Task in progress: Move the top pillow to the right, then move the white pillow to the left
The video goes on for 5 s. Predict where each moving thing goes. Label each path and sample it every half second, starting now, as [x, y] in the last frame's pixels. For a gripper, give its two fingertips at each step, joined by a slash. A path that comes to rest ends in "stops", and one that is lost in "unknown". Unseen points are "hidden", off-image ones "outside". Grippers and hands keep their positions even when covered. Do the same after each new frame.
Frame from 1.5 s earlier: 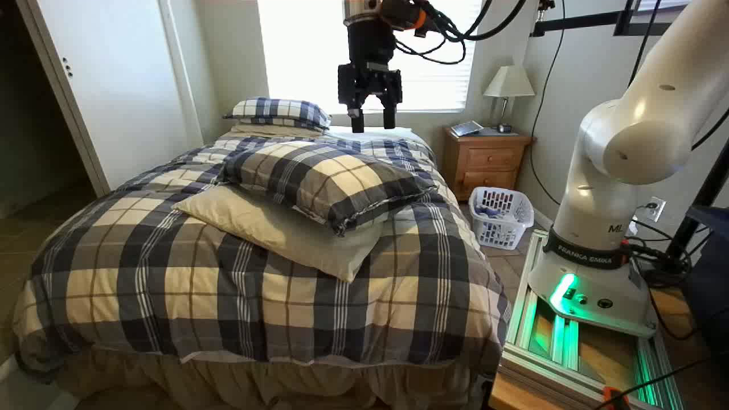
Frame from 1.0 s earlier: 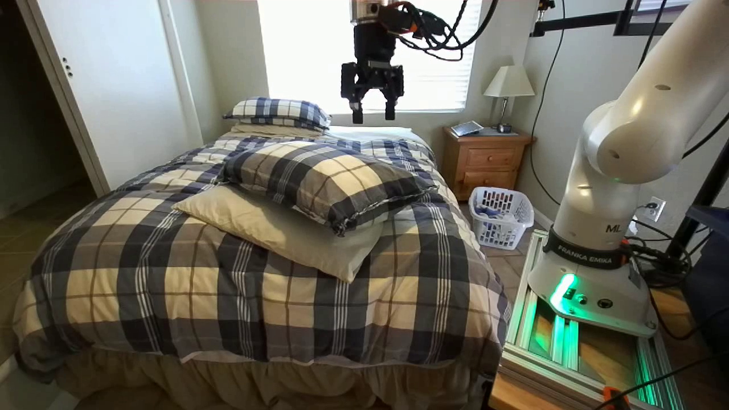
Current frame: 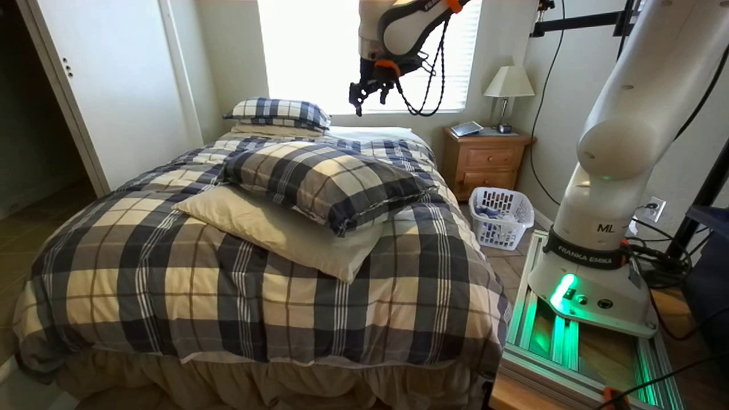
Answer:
gripper: [382, 103]/[360, 113] [377, 102]/[355, 112] [363, 103]/[342, 110] [329, 125]/[308, 125] [347, 127]/[326, 129] [335, 138]/[316, 142] [328, 156]/[309, 158] [324, 164]/[311, 165] [316, 165]/[313, 165] [315, 163]/[315, 163] [314, 150]/[313, 150]

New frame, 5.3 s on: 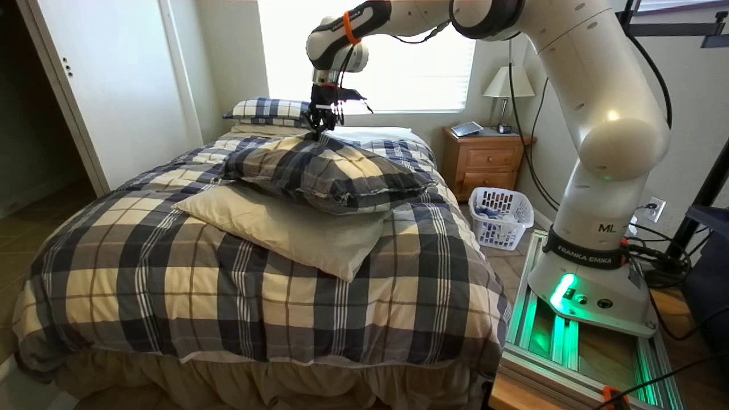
blue plaid pillow: [325, 174] [328, 168] [338, 159] [376, 145] [374, 139] [374, 137] [372, 136] [373, 136] [381, 138] [389, 139] [394, 126]
gripper: [317, 139]/[316, 139] [323, 128]/[323, 128] [332, 116]/[332, 116] [354, 98]/[354, 98] [376, 87]/[376, 87] [385, 87]/[384, 87] [385, 87]/[385, 87] [386, 93]/[386, 93] [392, 100]/[391, 100] [398, 93]/[398, 93] [403, 75]/[403, 75]

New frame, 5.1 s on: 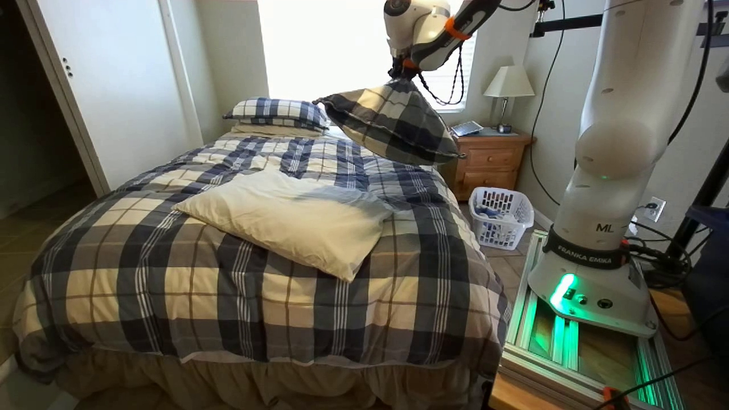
blue plaid pillow: [394, 124] [393, 119] [382, 127] [382, 152] [382, 170] stops
gripper: [404, 73]/[403, 74] [400, 70]/[399, 70] [394, 78]/[393, 78] [394, 83]/[394, 83] [395, 64]/[388, 71] [390, 71]/[374, 82] [372, 90]/[355, 97] [371, 101]/[354, 108] [349, 125]/[333, 135] [332, 146]/[317, 157] [328, 146]/[314, 157]

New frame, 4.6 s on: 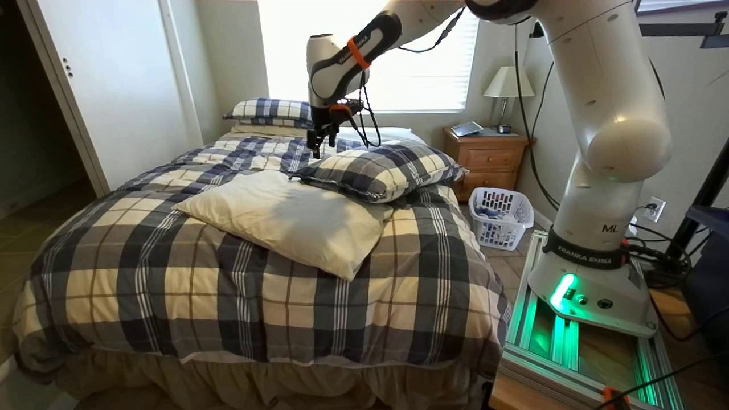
white pillow: [294, 218] [294, 218] [294, 218] [294, 218] [294, 218] [294, 220] [294, 220] [286, 212] [277, 198] [266, 182] [252, 184]
gripper: [332, 145]/[318, 157] [324, 148]/[310, 160] [299, 180]/[283, 193] [282, 191]/[263, 204] [292, 206]/[273, 220] [291, 212]/[283, 219] [284, 215]/[283, 215] [271, 203]/[271, 204] [255, 178]/[255, 179] [239, 147]/[239, 148] [235, 122]/[234, 122]

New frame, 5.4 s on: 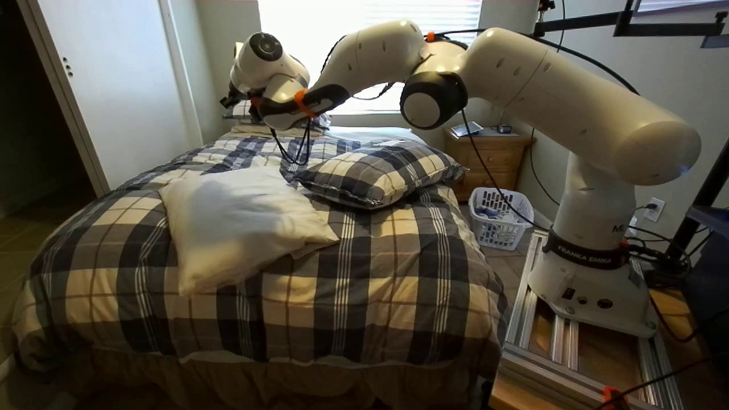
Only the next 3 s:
gripper: [235, 99]/[229, 104] [224, 94]/[205, 104] [211, 117]/[184, 124] [237, 149]/[209, 157] [266, 160]/[236, 169] [298, 147]/[266, 156] [319, 136]/[289, 149]

